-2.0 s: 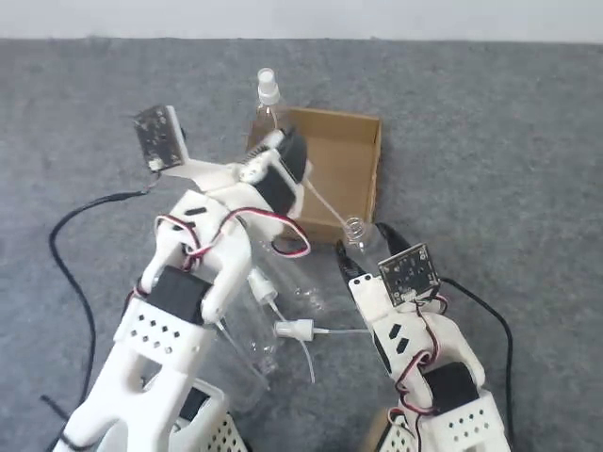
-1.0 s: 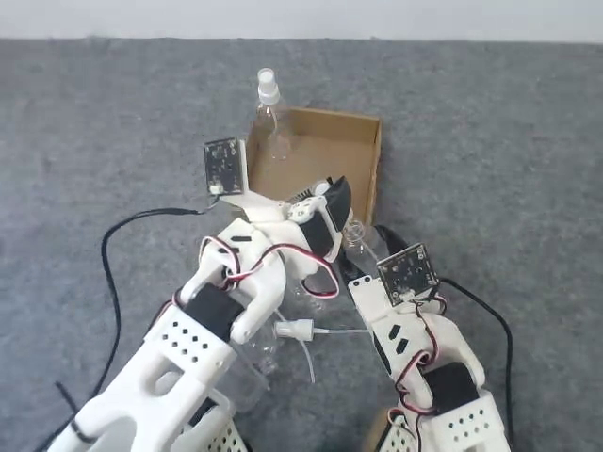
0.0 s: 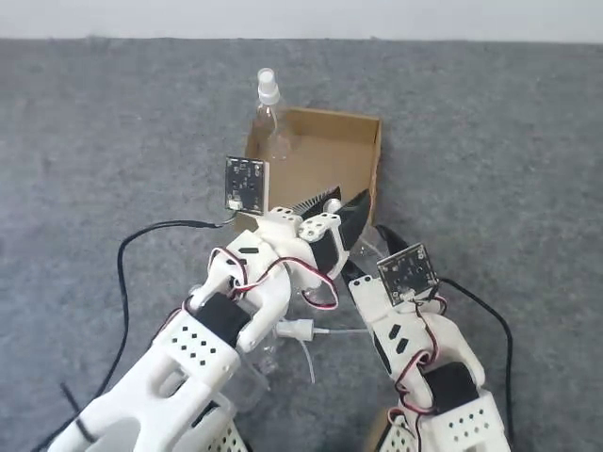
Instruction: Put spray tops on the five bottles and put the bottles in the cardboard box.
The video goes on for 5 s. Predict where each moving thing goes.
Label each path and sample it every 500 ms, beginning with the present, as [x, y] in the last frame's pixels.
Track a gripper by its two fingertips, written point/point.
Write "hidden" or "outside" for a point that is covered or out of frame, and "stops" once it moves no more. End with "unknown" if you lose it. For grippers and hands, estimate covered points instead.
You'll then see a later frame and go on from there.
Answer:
white spray top: [350, 225] [350, 225] [351, 227] [351, 226] [351, 225] [357, 223] [367, 218] [376, 209] [386, 194] [365, 198] [358, 175]
clear plastic bottle: [371, 257] [371, 257] [372, 259] [371, 258] [371, 257] [374, 255] [381, 252] [386, 245] [390, 229] [368, 227] [361, 203]
left gripper: [338, 186]/[367, 189] [338, 186]/[352, 188] [343, 190]/[357, 192] [337, 188]/[364, 191] [332, 186]/[371, 189] [307, 183]/[341, 185] [270, 180]/[286, 180] [269, 201]/[277, 202] [272, 206]/[279, 207] [301, 230]/[308, 231] [303, 230]/[310, 231]
right gripper: [339, 244]/[378, 225] [339, 244]/[377, 226] [341, 246]/[379, 227] [340, 245]/[379, 225] [340, 244]/[379, 224] [344, 240]/[384, 223] [352, 235]/[394, 222] [359, 221]/[401, 209] [362, 202]/[404, 195] [341, 206]/[385, 196] [333, 182]/[379, 169]

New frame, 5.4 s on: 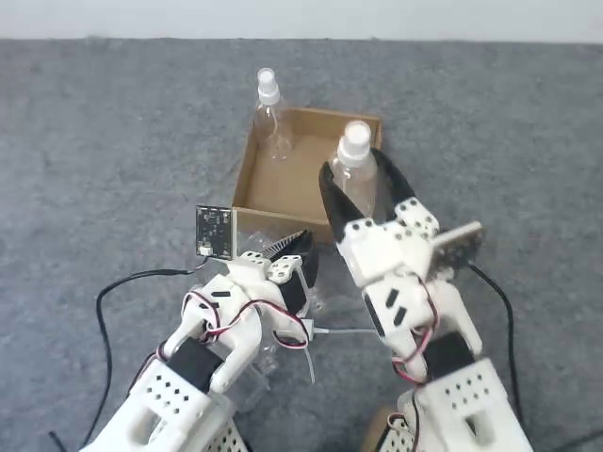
white spray top: [353, 156] [307, 151] [306, 187] [325, 181] [352, 153] [343, 124] [323, 104] [320, 94] [324, 96] stops
clear plastic bottle: [355, 184] [314, 181] [300, 199] [319, 189] [347, 164] [343, 144] [325, 133] stops
left gripper: [304, 230]/[311, 232] [302, 232]/[310, 234] [300, 234]/[307, 236] [290, 223]/[296, 225] [231, 191]/[238, 191] [151, 204]/[159, 203] [128, 213]/[135, 211] stops
right gripper: [326, 162]/[373, 148] [284, 167]/[329, 150] [277, 189]/[326, 172] [297, 179]/[348, 167] [321, 148]/[375, 139] [315, 126]/[364, 118] [299, 115]/[346, 107] [298, 100]/[341, 96] [303, 99]/[345, 96] [300, 103]/[342, 99] [302, 106]/[354, 101]

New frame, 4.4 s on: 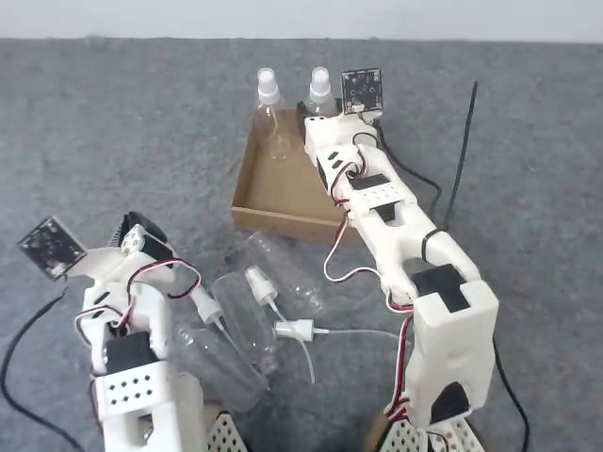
right gripper: [300, 103]/[340, 99] [301, 105]/[351, 100] [303, 109]/[362, 106] [304, 111]/[369, 109] [306, 111]/[370, 110] [311, 118]/[374, 115] [320, 137]/[381, 128] [331, 194]/[393, 181] [279, 275]/[326, 241] [263, 285]/[311, 251] [257, 295]/[305, 257]

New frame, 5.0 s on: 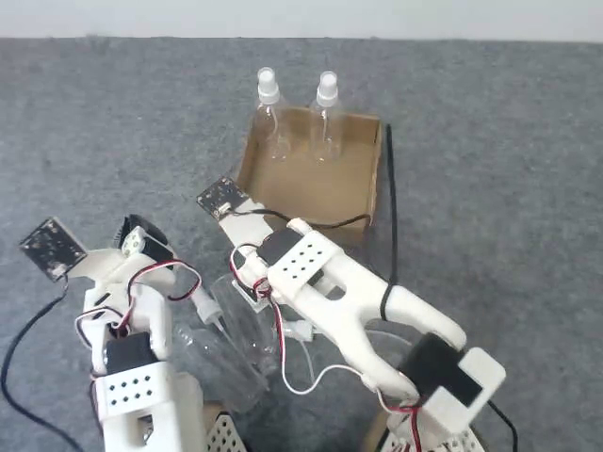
clear plastic bottle: hidden hidden [273, 274] [293, 247] [346, 227] [403, 230] [446, 235] [452, 248] [445, 250] [441, 253] [441, 253]
white spray top: [269, 298] [259, 303] [254, 307] stops
white spray top: [216, 320] [204, 329] [197, 334] stops
clear plastic bottle: [245, 320] [237, 324] [233, 327] stops
right gripper: [257, 295]/[305, 257] [257, 294]/[297, 262] [254, 287]/[290, 259] [273, 258]/[313, 240] [323, 234]/[367, 235] [376, 234]/[417, 250] [418, 233]/[452, 258] [429, 239]/[458, 267] [429, 238]/[454, 269] [427, 237]/[452, 270] [421, 235]/[457, 272]

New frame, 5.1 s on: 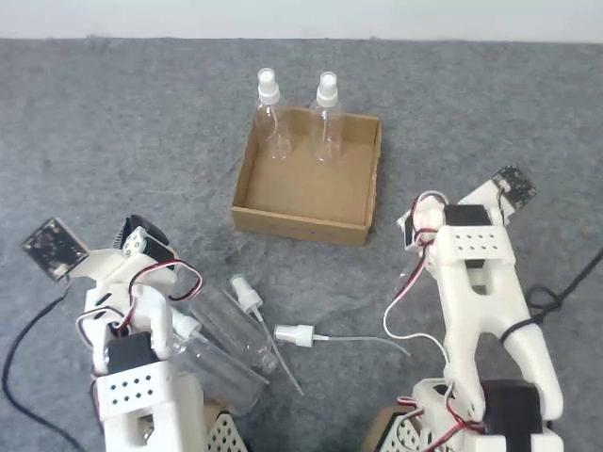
right gripper: [419, 234]/[459, 272] [422, 237]/[463, 270] [422, 257]/[472, 262] [428, 269]/[464, 252] [435, 279]/[451, 243] [440, 288]/[439, 237] [434, 293]/[434, 242] [432, 294]/[443, 247] [423, 290]/[456, 253] [416, 285]/[462, 260] [422, 291]/[457, 254]

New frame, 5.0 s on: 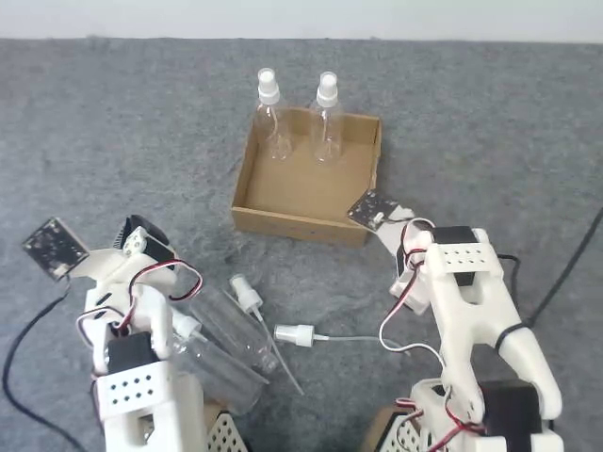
right gripper: [422, 291]/[457, 254] [434, 301]/[449, 254] [436, 304]/[450, 258] [436, 304]/[450, 262] [436, 303]/[450, 263] [435, 302]/[450, 263] [428, 292]/[456, 262] [410, 282]/[448, 265] [385, 282]/[426, 266] [379, 281]/[421, 263] [380, 270]/[424, 254]

